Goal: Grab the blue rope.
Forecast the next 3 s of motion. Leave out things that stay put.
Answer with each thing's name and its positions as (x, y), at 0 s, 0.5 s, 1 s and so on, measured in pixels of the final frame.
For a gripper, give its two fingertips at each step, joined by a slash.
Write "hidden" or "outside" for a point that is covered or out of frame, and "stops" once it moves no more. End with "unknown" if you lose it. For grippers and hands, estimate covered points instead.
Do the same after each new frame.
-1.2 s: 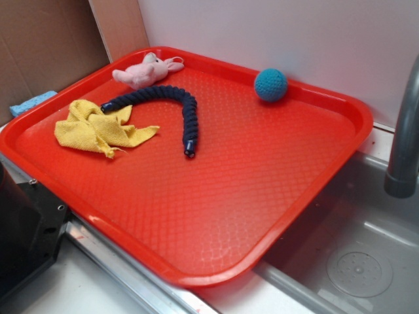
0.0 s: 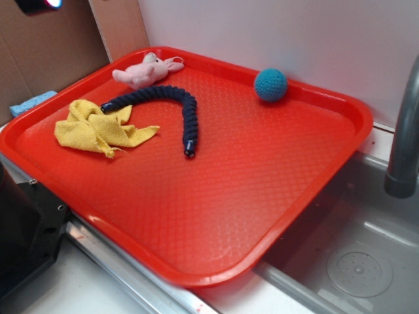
dark blue rope: (168, 102) (168, 102) (168, 102) (169, 102) (169, 98) (162, 89) (155, 80)
robot's right gripper: (54, 10)/outside (111, 41)/(165, 24) (148, 80)/(195, 66) (172, 109)/(213, 97) (182, 107)/(204, 101) (179, 103)/(197, 101) (152, 52)/(171, 54)

